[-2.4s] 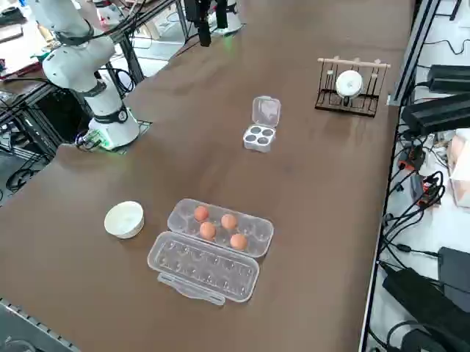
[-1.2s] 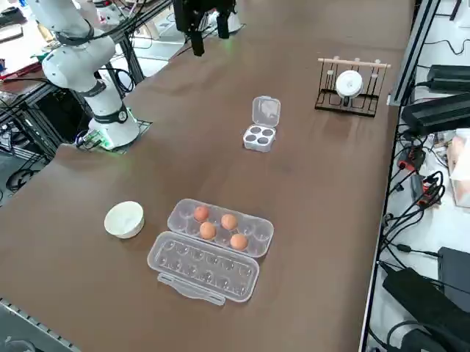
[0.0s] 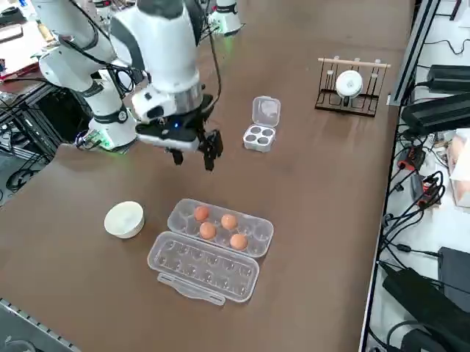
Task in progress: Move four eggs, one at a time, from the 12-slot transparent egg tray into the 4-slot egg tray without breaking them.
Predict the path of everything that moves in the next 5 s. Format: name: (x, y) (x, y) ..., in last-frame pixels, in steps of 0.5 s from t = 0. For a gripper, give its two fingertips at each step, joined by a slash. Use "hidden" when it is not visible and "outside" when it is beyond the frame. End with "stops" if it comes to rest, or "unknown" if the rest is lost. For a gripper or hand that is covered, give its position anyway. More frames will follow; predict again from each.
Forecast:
reddish-brown egg: (201, 213) (201, 213) (201, 213) (201, 213) (201, 213) (201, 213) (201, 213) (201, 213) (208, 192) (215, 171) (233, 143)
gripper: (179, 162)/(211, 168) (183, 185)/(209, 195) (188, 199)/(212, 209) (189, 205)/(212, 216) (190, 206)/(212, 217) (192, 209)/(213, 219) (193, 209)/(212, 219) (195, 211)/(209, 218) (193, 206)/(207, 214) (195, 183)/(211, 189) (230, 135)/(246, 139)

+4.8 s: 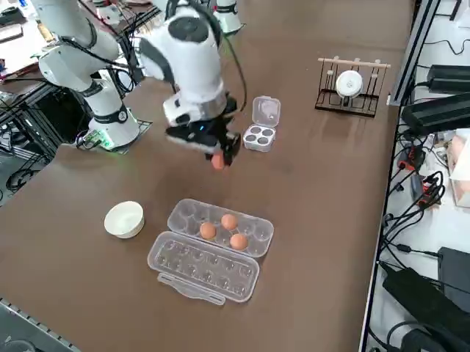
reddish-brown egg: (218, 161) (249, 126) (257, 117) (258, 117) (258, 118) (257, 122) (256, 126) stops
gripper: (212, 158)/(228, 163) (244, 121)/(259, 124) (257, 108)/(271, 111) (258, 112)/(271, 115) (253, 116)/(265, 119) (251, 120)/(261, 124) (253, 123)/(259, 125) (248, 115)/(269, 122) (244, 120)/(269, 126) (221, 153)/(249, 159) (198, 191)/(228, 194)

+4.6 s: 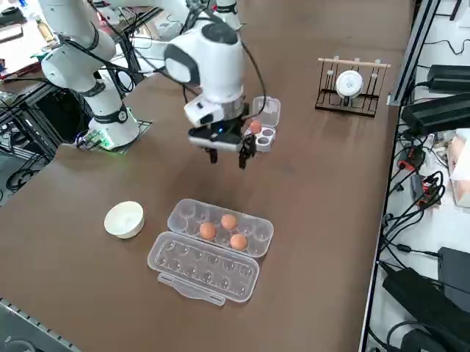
gripper: (213, 162)/(242, 168) (196, 198)/(226, 200) (197, 213)/(227, 215) (208, 217)/(239, 219) (212, 216)/(241, 219) (213, 218)/(242, 221) (214, 221)/(242, 224) (215, 221)/(242, 225) (216, 222)/(240, 226) (221, 222)/(238, 225) (222, 220)/(240, 222)

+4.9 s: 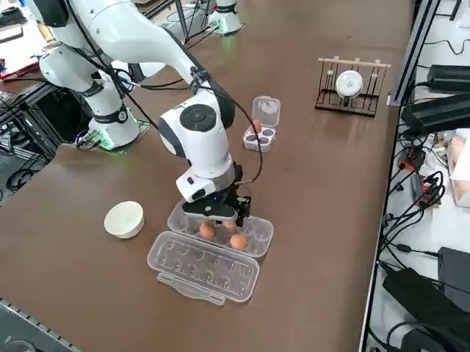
brown egg: (230, 221) (239, 194) (249, 167) (261, 142) (274, 118) (280, 116) (277, 119) (271, 124) (269, 127) stops
gripper: (221, 222)/(240, 224) (221, 207)/(240, 209) (235, 171)/(255, 171) (256, 141)/(274, 140) (266, 120)/(283, 119) (275, 115)/(290, 115) (269, 120)/(284, 120) (264, 124)/(278, 125) (261, 127)/(276, 128) (260, 127)/(276, 128) (257, 124)/(281, 126)

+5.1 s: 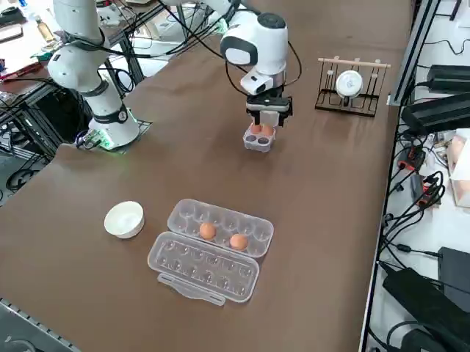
gripper: (257, 123)/(282, 125) (252, 128)/(279, 130) (236, 159)/(265, 161) (213, 200)/(245, 203) (217, 221)/(249, 223) (222, 229)/(253, 233) (224, 234)/(254, 239) (226, 238)/(255, 243) (225, 241)/(253, 247) (226, 242)/(253, 247) (228, 240)/(254, 246)

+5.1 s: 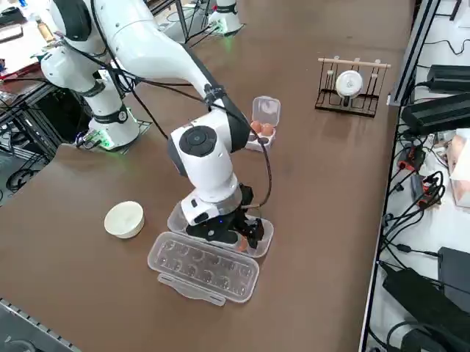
brown egg: (239, 241) (239, 241) (239, 241) (242, 236) (249, 208) (252, 165) (257, 138) (262, 127) (260, 130) (258, 133) (254, 134)
gripper: (228, 241)/(254, 246) (229, 242)/(251, 247) (231, 242)/(248, 246) (232, 238)/(250, 241) (240, 209)/(260, 211) (242, 162)/(262, 162) (249, 133)/(267, 134) (255, 126)/(271, 128) (254, 127)/(269, 130) (251, 133)/(266, 136) (248, 132)/(262, 136)

